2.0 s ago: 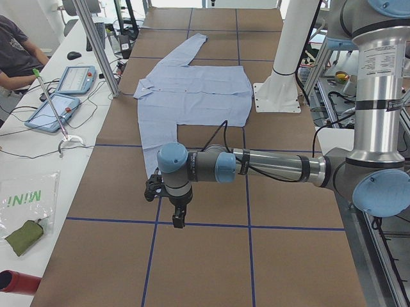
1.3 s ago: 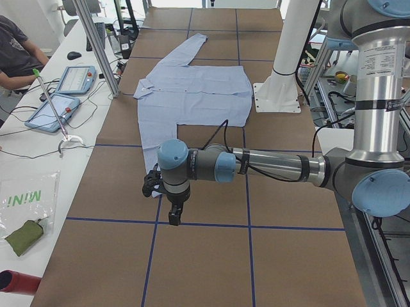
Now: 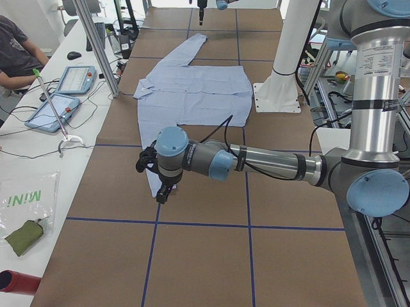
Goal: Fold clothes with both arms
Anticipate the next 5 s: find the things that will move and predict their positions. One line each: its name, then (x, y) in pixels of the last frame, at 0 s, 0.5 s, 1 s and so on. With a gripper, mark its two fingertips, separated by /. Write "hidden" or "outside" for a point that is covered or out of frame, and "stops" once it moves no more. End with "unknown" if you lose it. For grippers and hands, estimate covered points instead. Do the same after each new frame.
robot's right gripper: (201, 25)/(202, 21) (203, 33)/(204, 28) (205, 36)/(206, 31) (206, 37)/(206, 33) (206, 37)/(206, 34) (206, 38)/(206, 35) (206, 38)/(207, 35) (207, 37)/(207, 35) (207, 37)/(207, 36) (206, 36)/(206, 36) (203, 29)/(203, 29)

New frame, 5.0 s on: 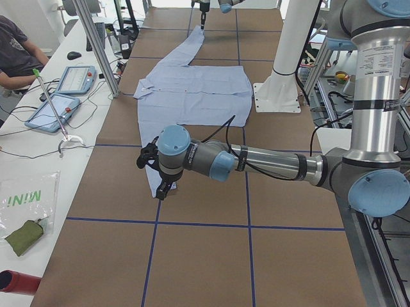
robot's left gripper: (164, 195)/(175, 175) (164, 196)/(175, 176) (162, 191)/(169, 170) (161, 193)/(168, 171) (160, 196)/(167, 175) stops
robot's right gripper: (203, 30)/(203, 30) (197, 26)/(197, 26) (187, 31)/(187, 31) (179, 40)/(179, 40) (173, 53)/(173, 53) (173, 64)/(173, 64) (174, 81)/(174, 81) (173, 96)/(173, 96) (173, 98)/(172, 94) (174, 90)/(174, 82) (180, 71)/(180, 63)

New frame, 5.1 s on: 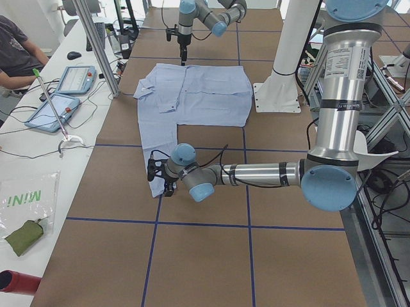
robot's left gripper: (165, 192)/(165, 174) (163, 194)/(162, 177) (161, 197)/(161, 184) (165, 195)/(164, 185) (165, 192)/(165, 185) (165, 192)/(165, 185) (165, 191)/(165, 185) (165, 190)/(165, 187) (165, 186)/(165, 186) (160, 160)/(160, 160) (153, 113)/(153, 113)
robot's right gripper: (183, 66)/(182, 58) (191, 50)/(189, 42) (194, 46)/(192, 38) (195, 45)/(193, 38) (195, 45)/(193, 37) (195, 44)/(193, 37) (195, 45)/(193, 37) (195, 45)/(193, 37) (195, 45)/(193, 37) (196, 42)/(195, 35) (201, 33)/(199, 26)

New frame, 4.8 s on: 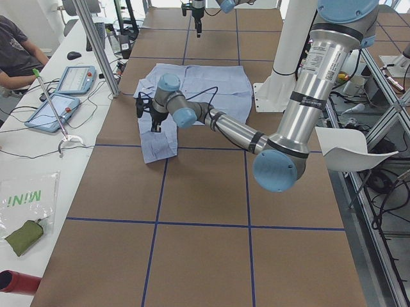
light blue long-sleeved shirt: (188, 103) (190, 98) (192, 94) stops
robot's left gripper: (154, 131)/(154, 131) (158, 87)/(158, 86) (166, 57)/(166, 56) (168, 52)/(168, 52) (175, 61)/(175, 61) (189, 70)/(189, 70) (197, 71)/(195, 62) (194, 81)/(192, 68) (199, 93)/(198, 80) (207, 99)/(207, 85) (211, 99)/(210, 84)
robot's right gripper: (199, 37)/(197, 29) (203, 26)/(201, 19) (205, 20)/(203, 13) (206, 20)/(203, 13) (206, 20)/(203, 13) (206, 20)/(203, 14) (205, 21)/(203, 14) (204, 23)/(203, 18) (208, 37)/(207, 31) (215, 49)/(215, 43) (224, 59)/(225, 53)

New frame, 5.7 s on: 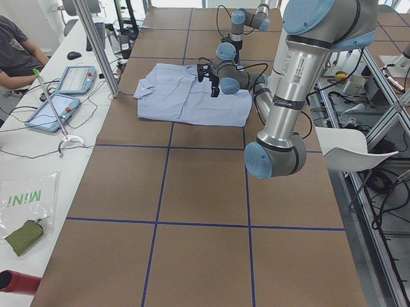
robot's left gripper: (212, 96)/(211, 82) (212, 96)/(211, 82) (212, 96)/(211, 82) (212, 97)/(211, 83) (212, 97)/(211, 83) (211, 99)/(210, 85) (212, 106)/(211, 92) (227, 119)/(225, 106) (236, 125)/(234, 114) (237, 126)/(235, 117) (237, 127)/(235, 119)

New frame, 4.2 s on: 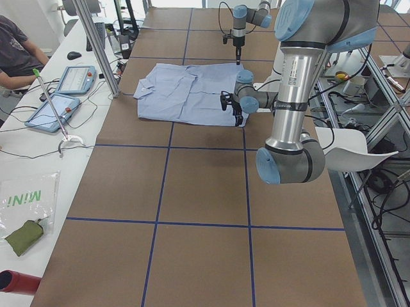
robot's left gripper: (237, 126)/(235, 116) (237, 126)/(235, 118) (237, 127)/(235, 120) (236, 127)/(235, 122) (236, 125)/(235, 124) (235, 123)/(235, 123) (236, 115)/(236, 115) (234, 116)/(234, 116) (230, 118)/(230, 118) (227, 118)/(227, 118) (228, 114)/(228, 114)
robot's right gripper: (238, 65)/(238, 65) (238, 65)/(238, 65) (238, 64)/(238, 64) (237, 64)/(237, 64) (237, 64)/(237, 64) (237, 64)/(237, 64) (236, 58)/(236, 58) (234, 55)/(234, 55) (231, 54)/(231, 54) (229, 54)/(229, 54) (227, 52)/(227, 52)

